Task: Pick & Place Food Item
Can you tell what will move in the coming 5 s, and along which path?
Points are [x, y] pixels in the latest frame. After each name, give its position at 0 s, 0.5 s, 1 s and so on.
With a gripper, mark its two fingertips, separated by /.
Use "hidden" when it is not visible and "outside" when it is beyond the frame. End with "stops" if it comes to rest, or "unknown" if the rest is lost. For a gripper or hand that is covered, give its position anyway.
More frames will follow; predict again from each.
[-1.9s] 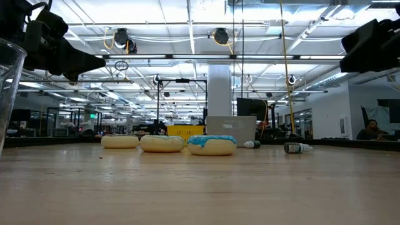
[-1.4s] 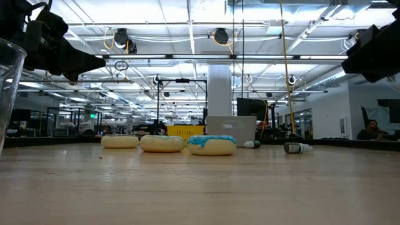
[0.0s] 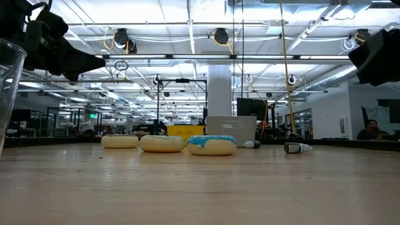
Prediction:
small dark dropper bottle with white cap: [298, 148] [298, 148] [298, 148] [298, 148] [295, 148] [296, 148] [295, 141] [257, 106] [244, 104] [239, 110] hidden
robot's right gripper: [396, 44]/[355, 69] [337, 79]/[314, 84] [280, 111]/[280, 107] [301, 145]/[296, 139] [304, 150]/[297, 145] [305, 150]/[300, 148] [300, 147]/[297, 146] [255, 107]/[254, 107] [234, 84]/[235, 85] [235, 108]/[237, 109] [235, 112]/[237, 113]

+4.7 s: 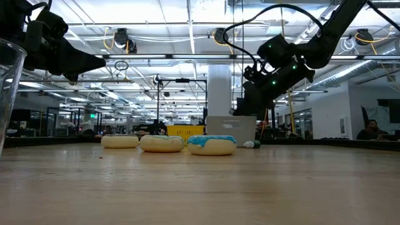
small dark dropper bottle with white cap: [252, 144] [252, 144] [252, 144] [252, 144] [250, 145] [248, 145] [245, 145] [248, 145] [247, 145] [246, 145] [244, 138]
robot's right gripper: [236, 112]/[237, 113] [233, 109]/[237, 110] [241, 105]/[240, 104] [256, 140]/[254, 136] [261, 150]/[258, 146] [259, 148]/[258, 148] [256, 146]/[255, 146] [253, 134]/[249, 129] [253, 141]/[248, 135] [252, 147]/[249, 144] [253, 148]/[253, 147]

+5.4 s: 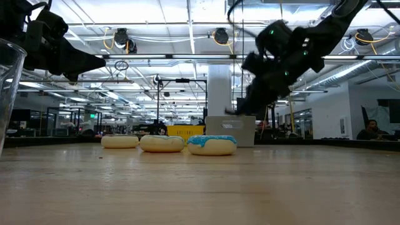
small dark dropper bottle with white cap: [234, 112] [238, 103] hidden hidden hidden hidden hidden hidden hidden hidden hidden
robot's left gripper: [106, 64]/[105, 63] [106, 64]/[105, 63] [106, 57]/[106, 56] [106, 40]/[106, 38] [111, 61]/[111, 59] [114, 112]/[121, 110] [118, 139]/[128, 139] [109, 144]/[116, 144] [100, 143]/[108, 143] [117, 140]/[124, 139] [121, 140]/[123, 139]
robot's right gripper: [236, 111]/[235, 112] [237, 99]/[238, 99] [235, 103]/[237, 105] [230, 78]/[231, 83] outside/[252, 12] [277, 0]/[266, 13] [284, 4]/[271, 17] [285, 6]/[272, 18] stops

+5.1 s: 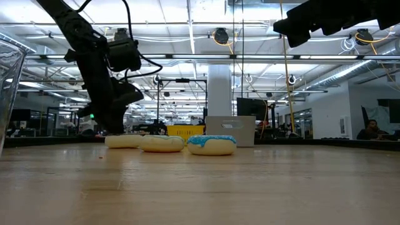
toy donut with pale icing: [124, 141] [154, 113] [184, 86] hidden hidden hidden hidden hidden hidden hidden hidden
toy donut with light green icing: [162, 144] [162, 144] [162, 144] [162, 144] [162, 144] [162, 144] [162, 144] [162, 144] [162, 144] [163, 135] [171, 105]
robot's left gripper: [122, 139]/[123, 139] [163, 99]/[163, 99] [178, 84]/[179, 84] [182, 118]/[182, 118] [179, 120]/[185, 118] [175, 102]/[183, 100] [163, 95]/[169, 92] [154, 129]/[162, 129] [152, 144]/[161, 147] [157, 145]/[160, 146] [172, 99]/[173, 99]

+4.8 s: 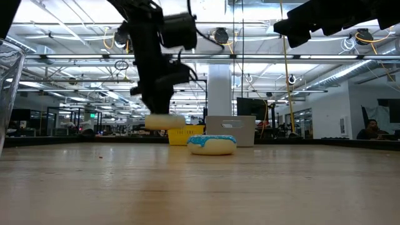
toy donut with light green icing: [165, 122] [179, 80] [183, 99] [186, 118] [188, 123] hidden hidden hidden hidden hidden hidden
toy donut with blue icing: [212, 145] [212, 145] [212, 145] [212, 145] [212, 145] [212, 145] [212, 145] [212, 145] [212, 145] [211, 144] [202, 97]
robot's left gripper: [163, 126]/[164, 126] [178, 82]/[179, 82] [180, 106]/[181, 105] [183, 124]/[185, 124] [183, 125]/[187, 123] [179, 121]/[190, 119] [198, 84]/[206, 74] [209, 102]/[215, 99] [203, 146]/[210, 147] [203, 150]/[207, 151] [202, 99]/[203, 99]

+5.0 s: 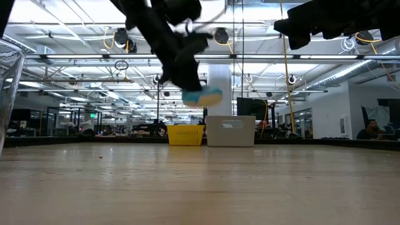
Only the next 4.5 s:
toy donut with blue icing: [202, 97] [188, 66] [188, 102] [189, 121] stops
robot's left gripper: [202, 99]/[203, 99] [185, 66]/[186, 65] [186, 107]/[188, 106] [185, 122]/[187, 122] [179, 111]/[188, 107] [168, 60]/[178, 48] [130, 11]/outside [99, 61]/[91, 46] [93, 49]/[76, 34] [94, 54]/[78, 41]
robot's right gripper: [286, 8]/[273, 20] [286, 8]/[273, 20] [286, 10]/[273, 21] [286, 11]/[274, 22] [286, 11]/[274, 22] [286, 12]/[274, 23] outside/[282, 2] [329, 3]/[314, 15] [335, 18]/[320, 31] [335, 31]/[320, 43]

